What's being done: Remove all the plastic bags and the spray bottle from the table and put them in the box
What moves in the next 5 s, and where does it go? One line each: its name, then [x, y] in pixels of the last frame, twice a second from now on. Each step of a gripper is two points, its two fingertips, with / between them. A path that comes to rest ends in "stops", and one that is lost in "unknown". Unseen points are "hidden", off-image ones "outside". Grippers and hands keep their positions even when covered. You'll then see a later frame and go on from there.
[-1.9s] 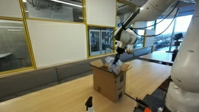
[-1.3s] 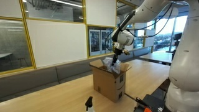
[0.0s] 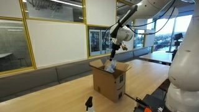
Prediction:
gripper: [111, 58]/[111, 61] [110, 54]/[107, 57] [103, 57]/[98, 60] [96, 63]/[88, 65] [93, 72]/[83, 75] [94, 84]/[82, 88] [97, 90]/[84, 95] [97, 94]/[84, 96] [97, 98]/[85, 99] [97, 101]/[85, 100] [96, 104]/[85, 102]

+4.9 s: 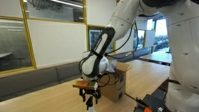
clear plastic bag: [110, 67] [110, 67] [110, 67] [110, 67] [110, 67] [110, 67] [111, 67] [112, 66] [114, 66] [114, 68] [114, 70]
spray bottle with yellow label: [91, 111] [91, 111] [91, 111] [91, 111] [91, 109] [97, 97] [100, 80] [101, 65] [103, 56] [106, 52] [113, 55]
gripper: [96, 103]/[85, 101] [96, 105]/[85, 102] [96, 105]/[85, 103] [93, 107]/[87, 105] [92, 105]/[87, 104] [98, 91]/[93, 90] [102, 71]/[98, 71] [102, 57]/[98, 57] [104, 48]/[100, 48] [106, 43]/[103, 44] [113, 47]/[110, 47]

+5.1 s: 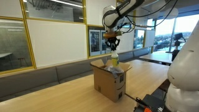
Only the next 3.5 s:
spray bottle with yellow label: [115, 57] [121, 68] [122, 74] hidden hidden hidden hidden hidden
open cardboard box: [110, 80] [113, 81] [115, 81] [117, 82] stops
gripper: [116, 50]/[112, 50] [121, 62]/[118, 63] [123, 69]/[120, 71] [124, 70]/[119, 73] [125, 68]/[117, 71] [126, 60]/[119, 63] [131, 49]/[123, 52] [138, 44]/[129, 47]

